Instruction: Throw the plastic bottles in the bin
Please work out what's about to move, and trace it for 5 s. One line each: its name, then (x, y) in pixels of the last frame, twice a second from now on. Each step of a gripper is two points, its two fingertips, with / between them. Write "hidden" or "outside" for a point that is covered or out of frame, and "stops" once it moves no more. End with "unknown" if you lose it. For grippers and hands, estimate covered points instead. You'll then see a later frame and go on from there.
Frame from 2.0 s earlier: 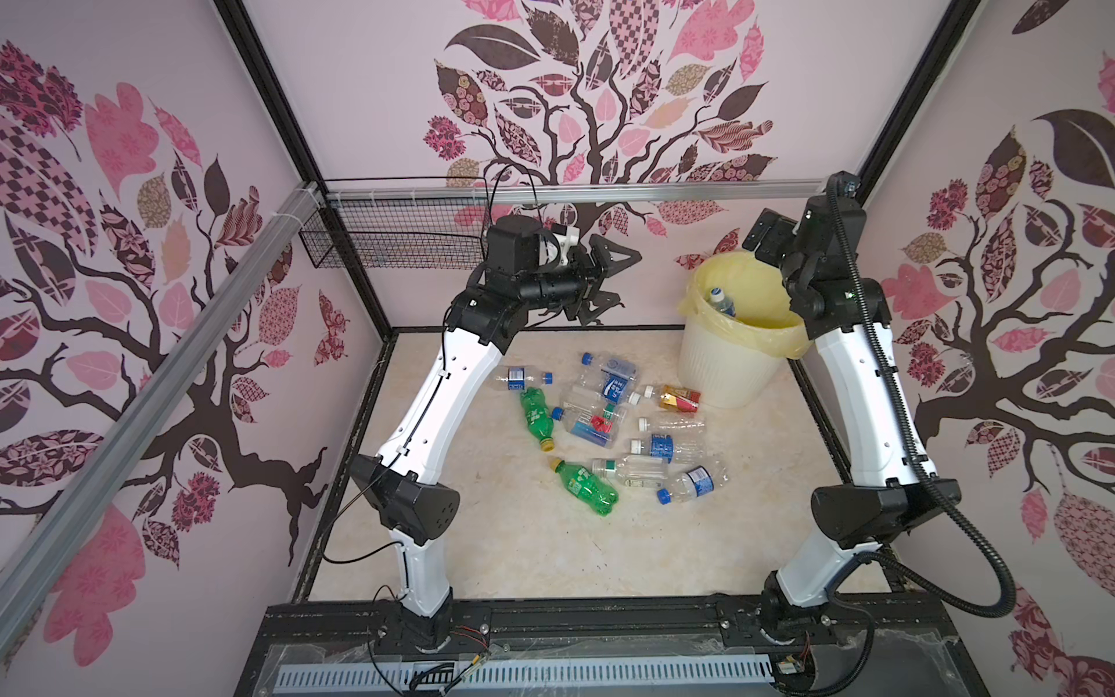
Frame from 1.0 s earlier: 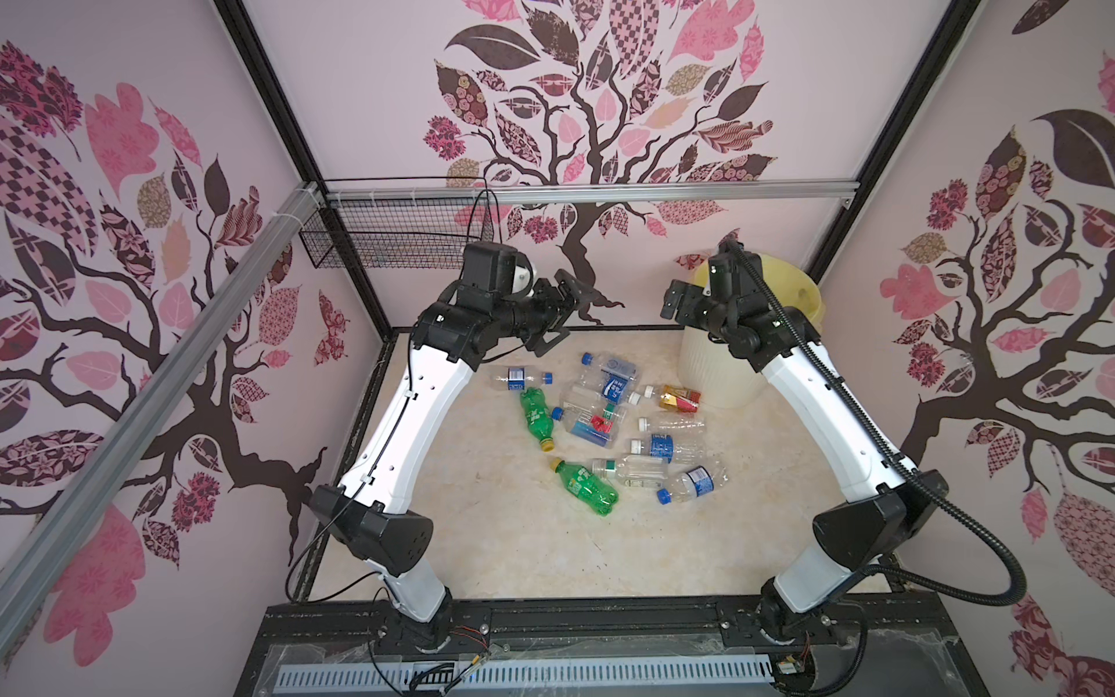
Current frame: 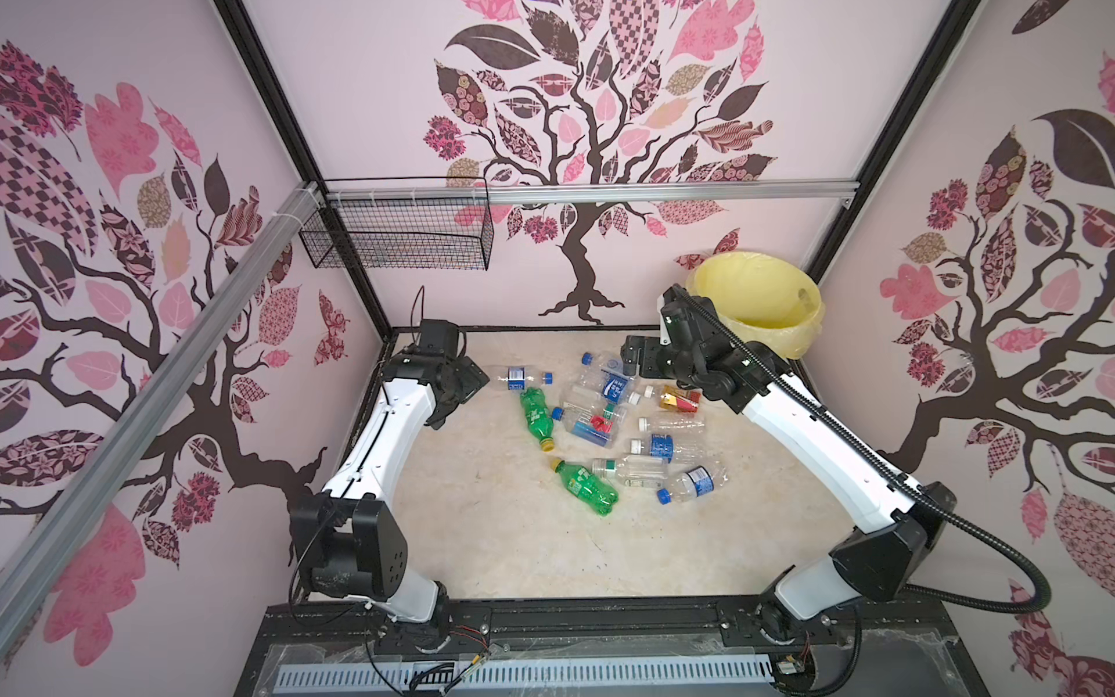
clear bottle with blue label and cap: (523, 378) (523, 378) (523, 378) (523, 378) (517, 380) (495, 390) (494, 388) (507, 376) (536, 372) (549, 368) (555, 370)
robot's left gripper: (445, 412)/(479, 381) (460, 409)/(489, 380) (492, 392)/(514, 362) (503, 388)/(518, 357) (501, 389)/(512, 367) (483, 396)/(491, 378) (480, 395)/(489, 377) (491, 383)/(501, 365) (526, 375)/(537, 356) (540, 371)/(552, 352) (545, 374)/(556, 355)
robot's right gripper: (621, 352)/(667, 354) (610, 360)/(655, 360) (600, 367)/(644, 364) (599, 366)/(643, 361) (609, 356)/(652, 354) (614, 352)/(658, 351) (615, 366)/(659, 365) (603, 367)/(644, 367) (576, 380)/(612, 378) (568, 400)/(597, 396) (570, 400)/(589, 398)

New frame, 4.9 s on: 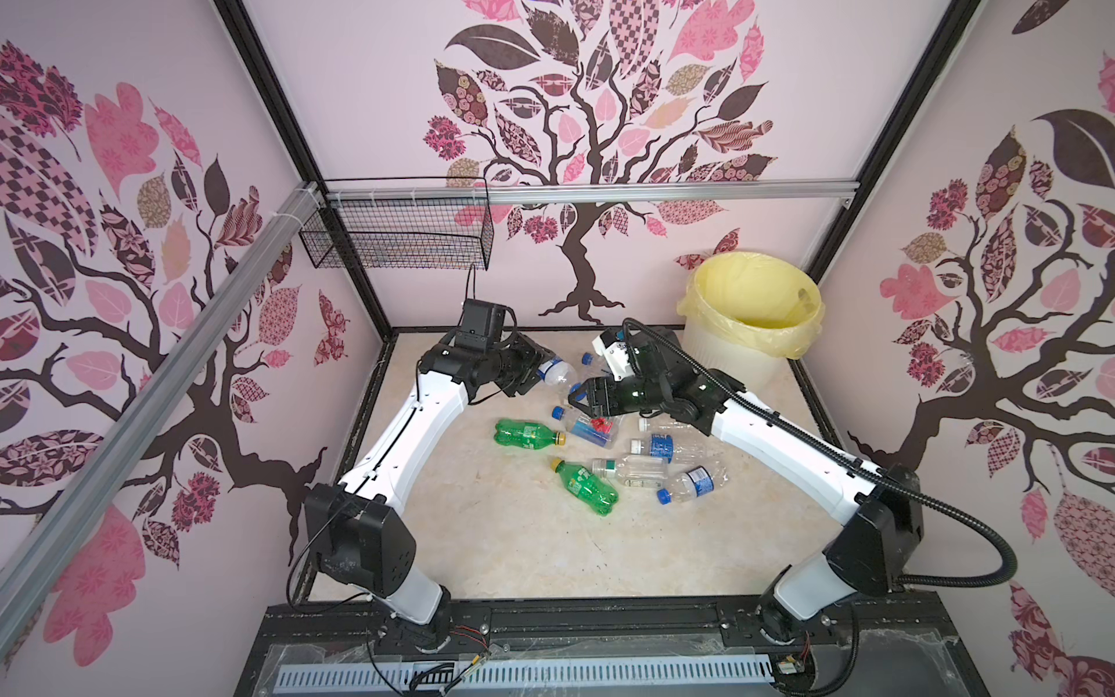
clear bottle with blue label and cap: (552, 369) (563, 371) (564, 371) (592, 347) (639, 317) (714, 267) (785, 191) hidden hidden hidden hidden
robot's left gripper: (543, 375)/(554, 356) (554, 377)/(566, 358) (552, 378)/(567, 356) (544, 360)/(569, 323) (570, 335)/(602, 305) (643, 315)/(691, 308) (639, 313)/(687, 311) (629, 309)/(679, 310) (572, 319)/(626, 323) (486, 357)/(539, 356) (478, 419)/(524, 412)
robot's right gripper: (569, 400)/(591, 397) (573, 399)/(585, 398) (574, 398)/(586, 397) (586, 376)/(599, 374) (641, 348)/(655, 348) (709, 297)/(726, 300) (770, 229)/(790, 233) (741, 258)/(784, 272) (725, 255)/(768, 275) (660, 288)/(704, 299) (611, 334)/(655, 335)

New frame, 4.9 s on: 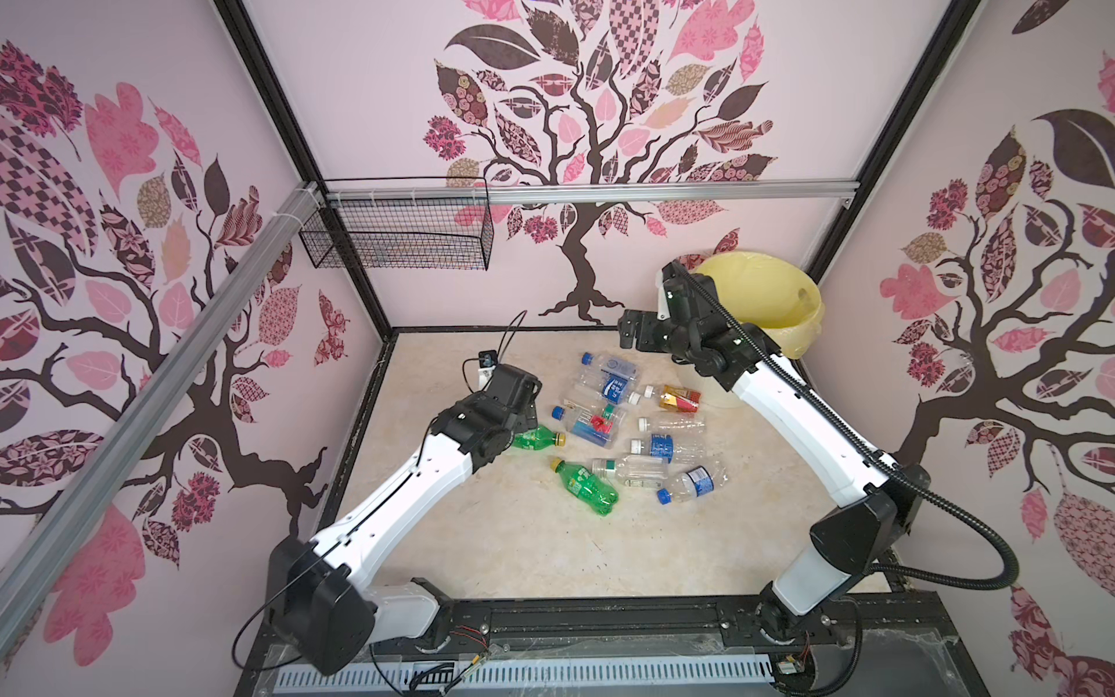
green bottle with yellow cap: (526, 434) (526, 434) (526, 434) (528, 435) (530, 436) (530, 438) (530, 436) (531, 425) (534, 414) (536, 403) (566, 397)
green bottle with yellow cap: (587, 486) (587, 486) (587, 486) (587, 486) (587, 486) (587, 486) (582, 495) (579, 505) stops
robot's left gripper: (477, 410)/(524, 404) (481, 436)/(523, 420) (489, 442)/(524, 416) (501, 441)/(526, 409) (507, 445)/(529, 416) (501, 447)/(523, 422) (509, 439)/(524, 422) (514, 421)/(529, 405) (516, 411)/(531, 395) (518, 400)/(532, 385) (552, 390)/(568, 375)
robot's right gripper: (618, 324)/(662, 327) (602, 390)/(645, 383) (594, 411)/(636, 401) (591, 421)/(631, 408) (589, 427)/(628, 413) (589, 427)/(628, 413) (591, 426)/(630, 411) (592, 427)/(631, 413) (591, 436)/(630, 422) (604, 462)/(643, 447) (601, 405)/(638, 397)

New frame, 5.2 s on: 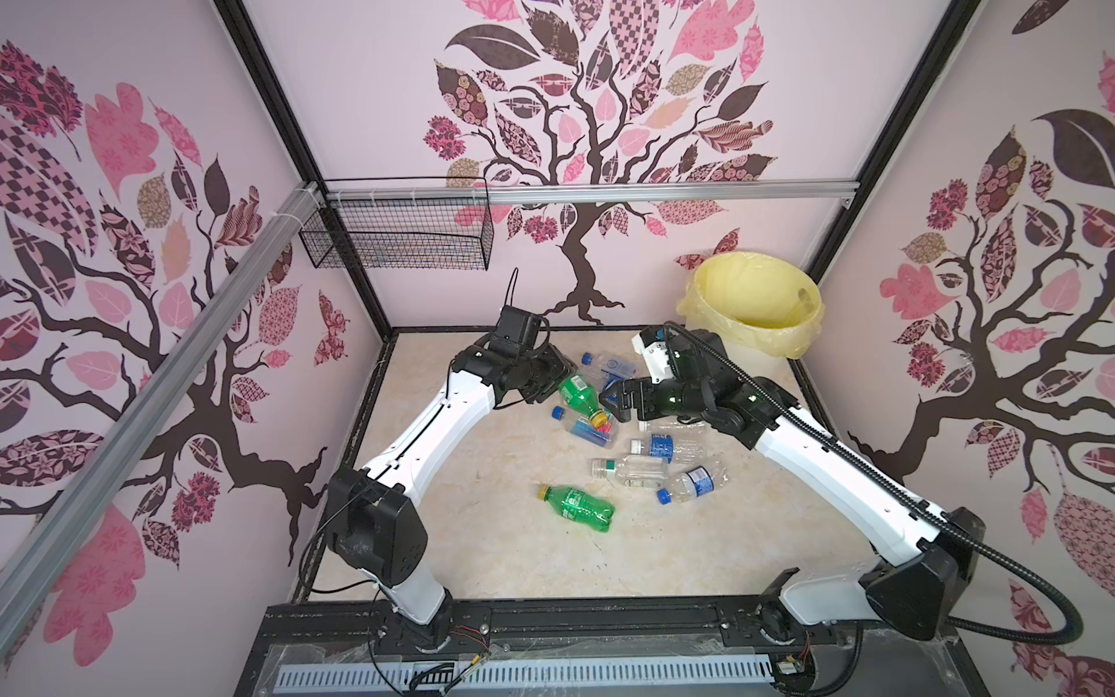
green bottle with yellow cap: (580, 396) (596, 383) (598, 375) (599, 369) (552, 411) (492, 441) (449, 446) (434, 418) (425, 391) (406, 367) (397, 358)
robot's left gripper: (559, 385)/(575, 369) (583, 380)/(598, 364) (584, 373)/(599, 356) (579, 371)/(602, 345) (564, 360)/(592, 323) (507, 381)/(529, 341) (450, 444)/(482, 412) (418, 447)/(441, 412) (422, 404)/(434, 369) (421, 404)/(423, 370) (422, 390)/(425, 354)
robot's right gripper: (599, 399)/(636, 392) (591, 398)/(621, 395) (592, 401)/(609, 399) (594, 399)/(607, 398) (598, 392)/(611, 391) (589, 406)/(615, 405) (586, 410)/(621, 408) (589, 432)/(624, 428) (602, 448)/(638, 441) (611, 442)/(648, 435) (611, 440)/(648, 434)

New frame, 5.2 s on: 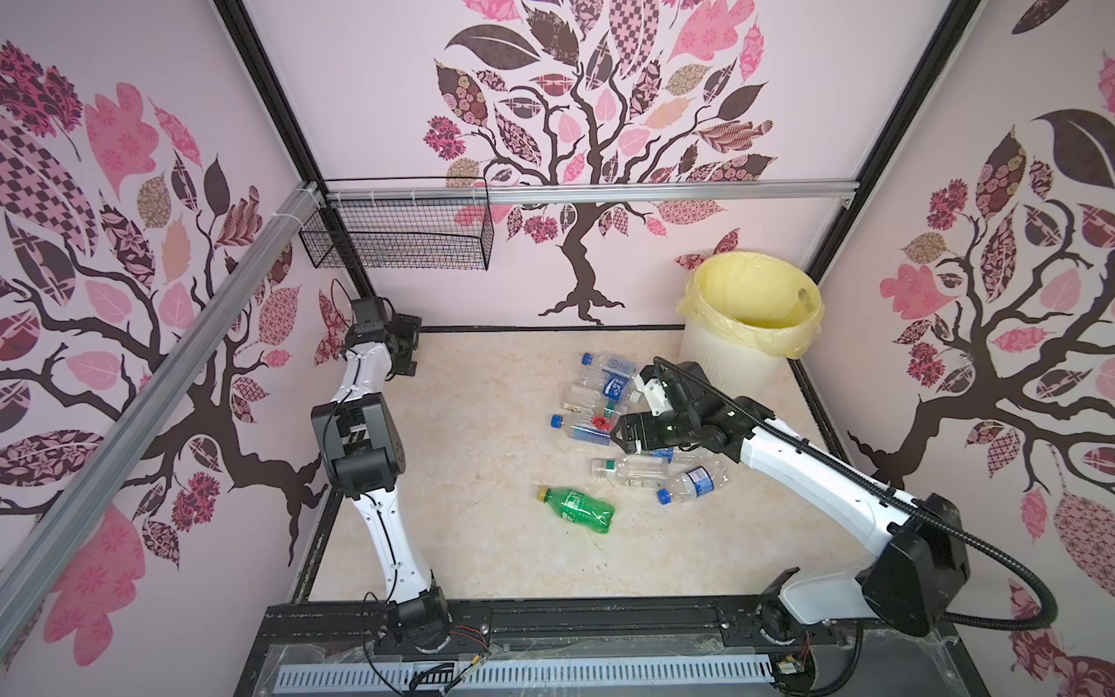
robot's left gripper: (413, 359)/(417, 322) (394, 339)/(403, 301) (406, 358)/(408, 321) (402, 359)/(399, 324) (396, 361)/(390, 326) (397, 368)/(388, 334) (398, 371)/(387, 338) (396, 371)/(385, 342) (391, 370)/(379, 341) (395, 368)/(385, 340) (399, 366)/(390, 339)
robot's right gripper: (612, 435)/(649, 430) (613, 420)/(650, 418) (624, 428)/(661, 426) (628, 430)/(666, 430) (632, 437)/(671, 439) stops

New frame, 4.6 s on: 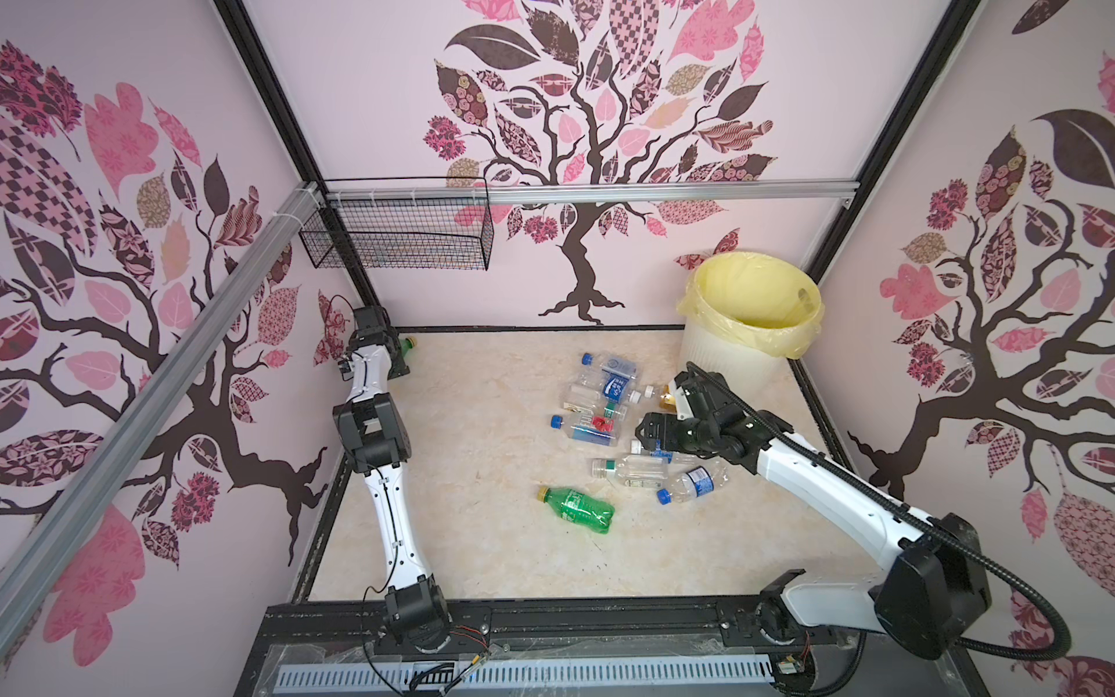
robot's left gripper: (396, 367)/(386, 339) (401, 366)/(392, 338) (405, 367)/(398, 339) (410, 366)/(406, 338) (422, 366)/(418, 338) (430, 373)/(429, 346) (425, 369)/(427, 340) (403, 357)/(406, 322) (395, 341)/(399, 305) (405, 352)/(400, 318) (413, 349)/(399, 317)

